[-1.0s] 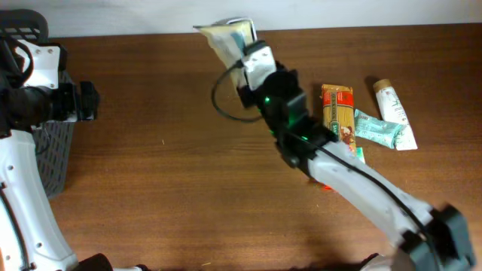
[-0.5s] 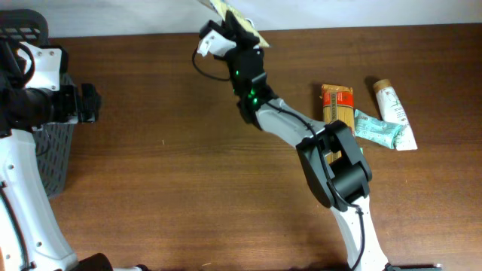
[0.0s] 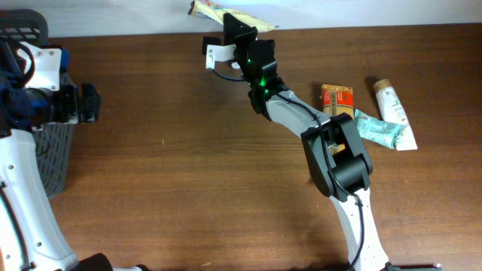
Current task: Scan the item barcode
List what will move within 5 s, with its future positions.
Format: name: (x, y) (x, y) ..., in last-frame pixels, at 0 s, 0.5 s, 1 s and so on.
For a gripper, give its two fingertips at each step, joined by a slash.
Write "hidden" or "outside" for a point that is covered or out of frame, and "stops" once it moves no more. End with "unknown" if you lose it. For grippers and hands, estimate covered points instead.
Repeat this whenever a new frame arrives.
pale yellow snack bag: (230, 16) (240, 48) (262, 89) (297, 135) stops
robot's left gripper: (51, 101)/(98, 99) (51, 101)/(98, 99) (51, 101)/(98, 99) (51, 101)/(98, 99) (51, 101)/(98, 99) (51, 101)/(98, 99) (51, 101)/(98, 99) (51, 101)/(98, 99) (52, 100)/(99, 99) (115, 49)/(163, 67) (130, 143)/(174, 155)
robot's right gripper: (226, 17)/(226, 17) (224, 25)/(224, 25) (287, 96)/(287, 96) (332, 121)/(355, 126) (329, 122)/(373, 108) (347, 94)/(398, 83) (336, 155)/(378, 147) (329, 167)/(368, 160) stops

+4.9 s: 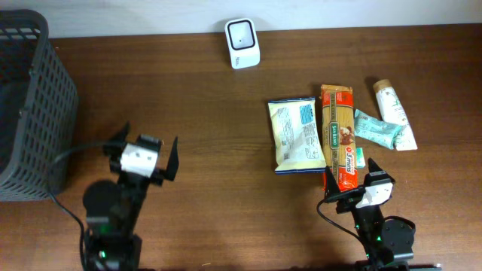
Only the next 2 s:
robot's left gripper: (129, 126)/(173, 140) (138, 166)/(177, 179) stops

